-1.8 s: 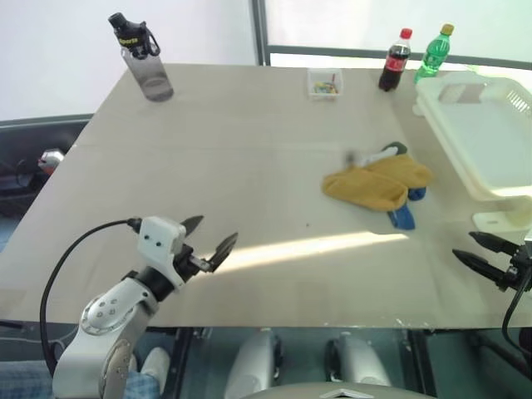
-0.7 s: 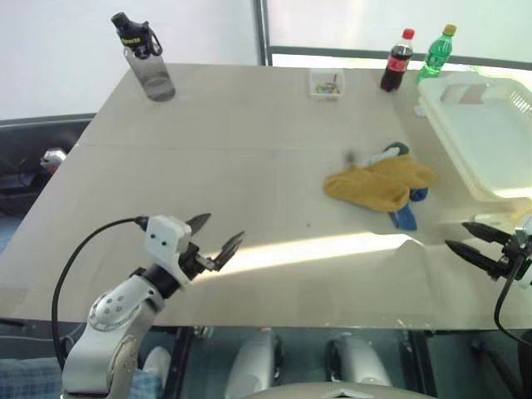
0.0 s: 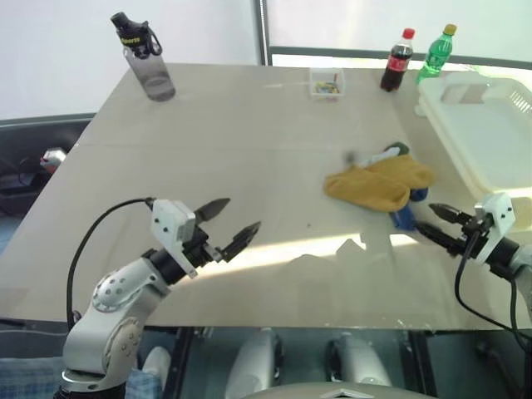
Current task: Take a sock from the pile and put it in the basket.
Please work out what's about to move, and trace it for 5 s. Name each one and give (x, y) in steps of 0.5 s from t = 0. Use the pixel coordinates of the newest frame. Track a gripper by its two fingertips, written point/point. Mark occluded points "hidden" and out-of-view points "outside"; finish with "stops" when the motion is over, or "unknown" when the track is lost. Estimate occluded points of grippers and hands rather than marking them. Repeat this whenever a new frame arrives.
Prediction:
mustard yellow sock: (367, 189) (367, 189) (367, 189) (365, 189) (358, 206) (354, 234) (361, 247) (380, 238) (396, 214) (362, 217) (328, 227)
left gripper: (230, 199)/(261, 221) (234, 206)/(259, 234) (232, 207)/(258, 237) (233, 207)/(258, 239) (233, 208)/(258, 240) (234, 209)/(259, 241) (236, 209)/(261, 242) (242, 210)/(264, 245) (250, 224)/(262, 271) (253, 230)/(261, 280) (251, 227)/(262, 276)
right gripper: (428, 205)/(413, 224) (429, 204)/(410, 218) (408, 204)/(394, 215) (397, 200)/(388, 207) (387, 225)/(382, 229) (385, 258)/(382, 261) (400, 259)/(398, 261) (419, 238)/(416, 241) (425, 212)/(423, 214) (366, 212)/(364, 214) (333, 205)/(319, 216)

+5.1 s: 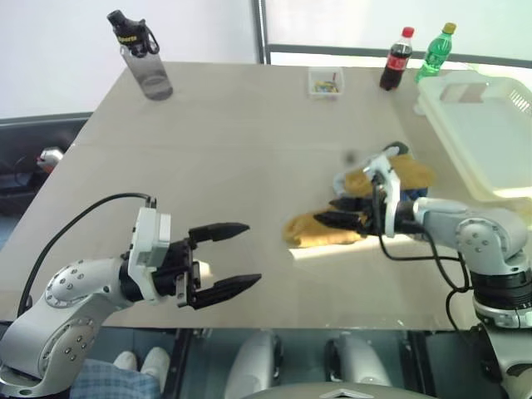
mustard yellow sock: (389, 175) (389, 175) (389, 175) (389, 175) (389, 175) (389, 175) (389, 175) (389, 173) (391, 168) (355, 165) (303, 169)
left gripper: (250, 227)/(262, 275) (252, 223)/(264, 272) (254, 219)/(266, 269) (251, 215)/(265, 263) (242, 199)/(260, 240) (239, 200)/(258, 238) (242, 200)/(260, 240) (243, 200)/(261, 240) (244, 201)/(262, 240) stops
right gripper: (329, 202)/(313, 216) (345, 217)/(335, 226) (362, 233)/(358, 236) (392, 208)/(381, 217) (429, 178)/(420, 183) (430, 177)/(426, 181) (424, 179)/(421, 181) (426, 174)/(424, 176) (420, 157)/(418, 160) (362, 153)/(359, 155) (315, 149)/(313, 150)

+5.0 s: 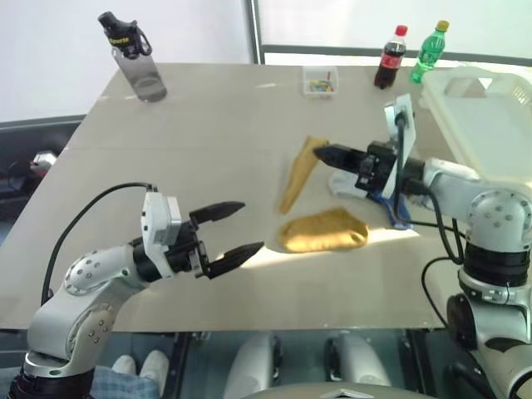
mustard yellow sock: (303, 169) (320, 187) (329, 188) (330, 189) (330, 189) (330, 189) (331, 189) (327, 223) stops
left gripper: (246, 204)/(264, 243) (247, 204)/(266, 243) (264, 199)/(278, 227) (290, 193)/(297, 203) (301, 189)/(304, 191) (297, 192)/(298, 194) (292, 195)/(293, 197) (286, 225)/(287, 228) (282, 229)/(283, 232) stops
right gripper: (315, 149)/(313, 150) (349, 178)/(347, 180) (357, 184)/(362, 195) (356, 192)/(354, 197) (356, 193)/(354, 195) (362, 190)/(360, 192) (368, 187)/(367, 190) (364, 224)/(362, 225) (361, 226)/(358, 229) (360, 228)/(357, 230) (368, 216)/(350, 226)

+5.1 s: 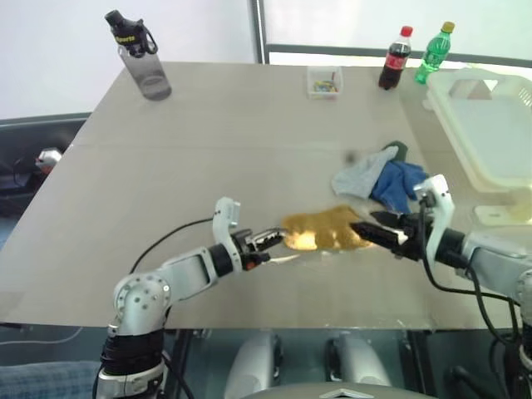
mustard yellow sock: (327, 230) (329, 230) (329, 230) (329, 230) (330, 230) (337, 229) (346, 228) (349, 227) (352, 226) (355, 224) (358, 221)
mustard yellow sock: (327, 227) (329, 228) (329, 228) (329, 228) (330, 228) (336, 226) (346, 225) (349, 226) (352, 224) (355, 223) (358, 220)
left gripper: (286, 229)/(286, 234) (289, 229)/(293, 233) (289, 228)/(295, 232) (289, 225)/(295, 229) (306, 218)/(310, 222) (323, 225)/(328, 225) (330, 218)/(336, 213) (337, 220)/(344, 209) (347, 216)/(353, 209) (357, 212)/(362, 209) (354, 212)/(360, 209)
right gripper: (370, 214)/(348, 224) (357, 212)/(335, 234) (359, 221)/(336, 245) (359, 221)/(335, 245) (358, 221)/(334, 245) (357, 221)/(333, 245) (357, 221)/(334, 245) (360, 219)/(337, 244) (367, 213)/(345, 240) (374, 208)/(353, 236) (371, 206)/(358, 226)

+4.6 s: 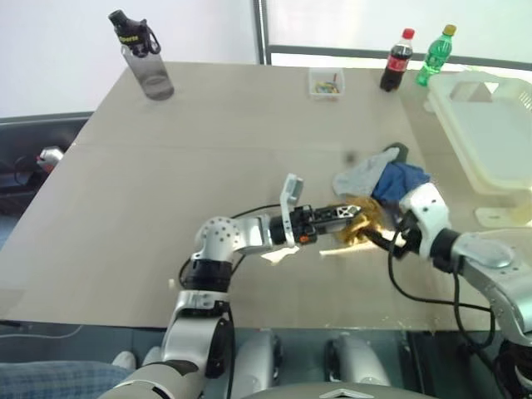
mustard yellow sock: (358, 222) (358, 221) (358, 221) (351, 221) (342, 224) (341, 224) (340, 224) (352, 207) (422, 137) (490, 115) (506, 126)
mustard yellow sock: (358, 220) (358, 220) (358, 219) (351, 220) (342, 223) (341, 223) (340, 223) (352, 207) (422, 136) (490, 114) (506, 126)
left gripper: (356, 213)/(362, 209) (353, 212)/(359, 209) (351, 211)/(357, 209) (323, 216)/(331, 230) (284, 215)/(294, 250) (280, 211)/(290, 246) (276, 207)/(287, 243) (270, 198)/(282, 234) (265, 176)/(282, 211) (265, 166)/(284, 202) (262, 150)/(284, 186)
right gripper: (378, 202)/(362, 230) (369, 208)/(357, 225) (359, 213)/(352, 221) (351, 219)/(347, 222) (343, 224)/(340, 226) (344, 224)/(341, 227) (345, 225)/(341, 227) (358, 209)/(355, 211) (424, 141)/(421, 144) (490, 120)/(488, 122) (504, 128)/(502, 131)

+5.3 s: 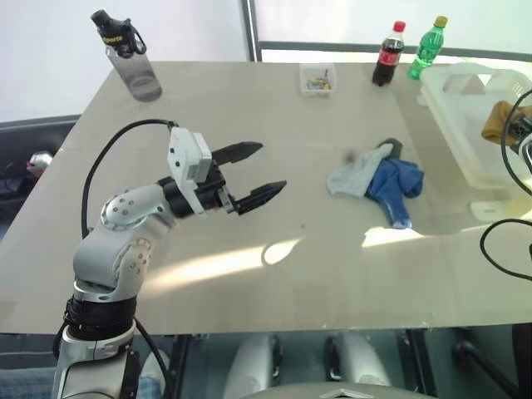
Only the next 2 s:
mustard yellow sock: (511, 124) (509, 127) (503, 137) stops
mustard yellow sock: (511, 123) (509, 126) (503, 136) stops
left gripper: (263, 145)/(287, 181) (266, 146)/(288, 183) (267, 147)/(289, 185) (267, 157)/(289, 194) (254, 178)/(278, 210)
right gripper: (511, 126)/(509, 129) (509, 125)/(506, 131) (511, 118)/(504, 133) (477, 129)/(453, 138) (433, 179)/(415, 195)

